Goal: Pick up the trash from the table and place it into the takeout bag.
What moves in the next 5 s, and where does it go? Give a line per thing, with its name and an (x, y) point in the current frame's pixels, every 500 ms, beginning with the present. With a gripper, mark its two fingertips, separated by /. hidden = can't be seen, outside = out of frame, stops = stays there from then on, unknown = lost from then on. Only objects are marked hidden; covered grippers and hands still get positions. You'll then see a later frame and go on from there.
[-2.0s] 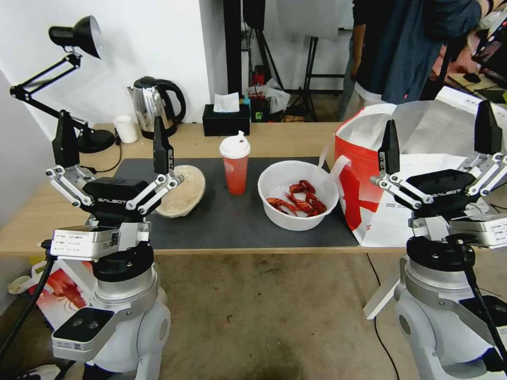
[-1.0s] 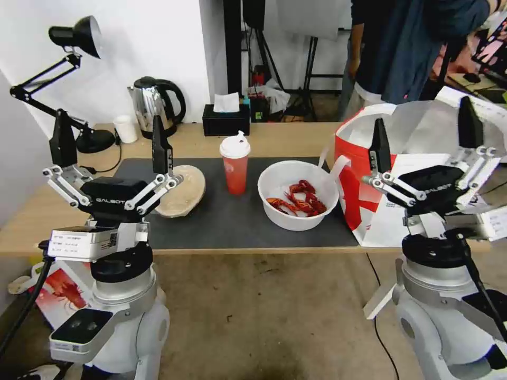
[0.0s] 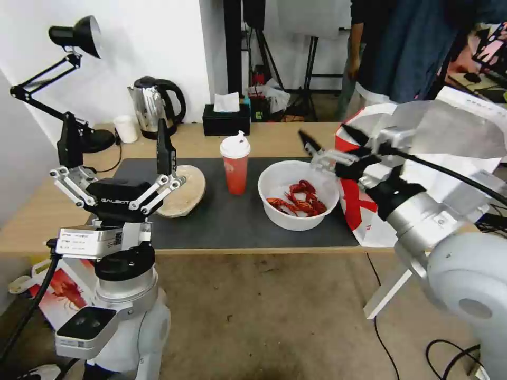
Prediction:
white plastic bowl of crayfish: (298, 195) (298, 195) (298, 195) (298, 195) (298, 195) (298, 195) (298, 195) (298, 195) (298, 195) (293, 193) (288, 190)
robot's left gripper: (75, 115)/(162, 122) (79, 116)/(165, 123) (83, 119)/(168, 126) (91, 120)/(174, 128) (95, 122)/(177, 131) stops
robot's right gripper: (343, 124)/(302, 130) (319, 158)/(281, 171) (286, 178)/(252, 204) (278, 183)/(248, 209) (272, 180)/(244, 202) (272, 183)/(245, 202) (271, 186)/(245, 203) (272, 190)/(246, 207) (269, 192)/(247, 208) (264, 196)/(254, 203) (258, 199)/(258, 199)

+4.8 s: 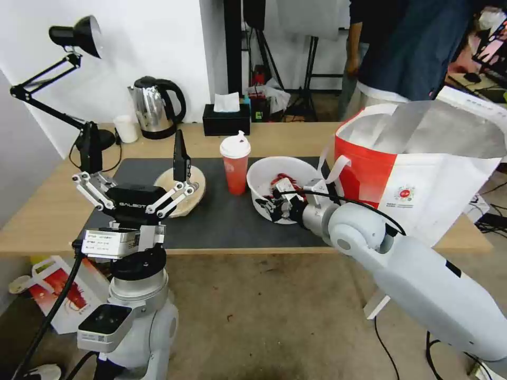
white plastic bowl of crayfish: (286, 190) (292, 190) (299, 188) (294, 184) (289, 179) (289, 167) (290, 156) (291, 144) (293, 130) (299, 110) (313, 94)
robot's right gripper: (258, 199)/(258, 199) (263, 199)/(263, 199) (269, 191)/(269, 191) (264, 186)/(264, 186) (258, 182)/(258, 182) (257, 177)/(257, 177) (249, 162)/(248, 163) (253, 152)/(253, 152) (255, 137)/(255, 137) (258, 119)/(258, 119) (263, 110)/(263, 111)

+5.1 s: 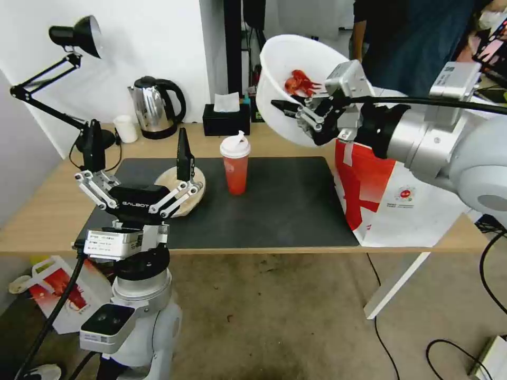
white plastic bowl of crayfish: (316, 91) (353, 92) (378, 91) (402, 85) (412, 97) (418, 106) (418, 109) (419, 110) (398, 140) (383, 162) (381, 165)
robot's left gripper: (100, 122)/(182, 131) (106, 123)/(187, 132) (111, 124)/(192, 133) stops
robot's right gripper: (266, 108)/(266, 108) (298, 100)/(298, 100) (330, 100)/(330, 100) (353, 92)/(353, 92) (366, 99)/(366, 99) (374, 108)/(374, 108) (375, 110)/(375, 110) (374, 113)/(374, 113) (380, 108)/(367, 117) (392, 101)/(359, 124) (393, 92)/(354, 121)

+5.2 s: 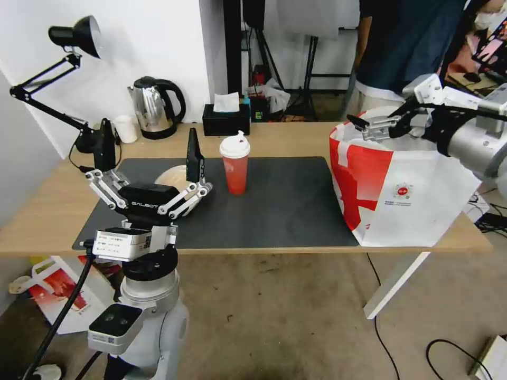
robot's left gripper: (111, 121)/(193, 131) (109, 122)/(191, 132) (105, 123)/(188, 132) (103, 125)/(186, 135) (96, 124)/(179, 133) (101, 125)/(182, 133) (104, 125)/(184, 133) (105, 126)/(184, 134) (106, 128)/(185, 135) (96, 129)/(178, 137) (90, 129)/(173, 137)
robot's right gripper: (388, 82)/(348, 113) (367, 62)/(323, 101) (325, 100)/(287, 139) (292, 153)/(261, 190) (303, 123)/(259, 159) (352, 111)/(288, 140) (424, 117)/(335, 133) (417, 122)/(327, 138) (405, 124)/(321, 140) (351, 126)/(291, 145) (303, 139)/(260, 161)

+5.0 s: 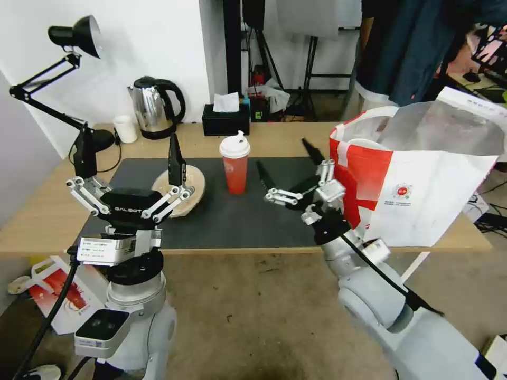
robot's left gripper: (90, 129)/(173, 137) (94, 129)/(175, 137) (95, 129)/(176, 137) (96, 130)/(177, 138) (96, 131)/(177, 139) (96, 131)/(177, 139) (95, 131)/(176, 139) (98, 131)/(177, 138) stops
robot's right gripper: (303, 139)/(260, 161) (274, 162)/(239, 182) (270, 163)/(239, 180) (265, 159)/(235, 175) (261, 154)/(232, 168) (258, 156)/(230, 170) (258, 155)/(229, 169) (256, 156)/(228, 169) (253, 155)/(226, 169) stops

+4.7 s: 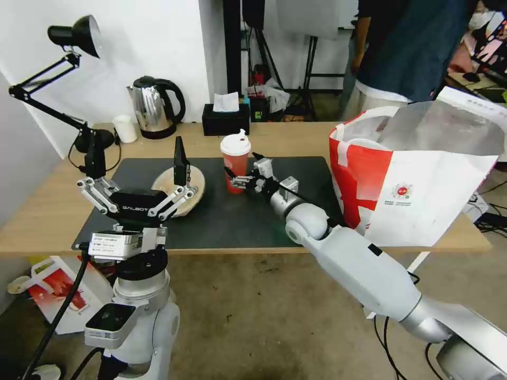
red cup with white lid: (236, 162) (236, 161) (237, 160) (237, 158) (238, 150) (242, 142) (263, 129) (281, 117) (307, 97) (342, 71) (388, 58)
robot's right gripper: (253, 153)/(226, 166) (251, 152)/(224, 166) (246, 152)/(219, 167) (243, 151)/(225, 160) (238, 150)/(230, 154) (237, 140)/(236, 141) (245, 135)/(244, 136) (267, 123)/(265, 124) (279, 113)/(277, 114) (318, 81)/(316, 82) (376, 58)/(374, 59)

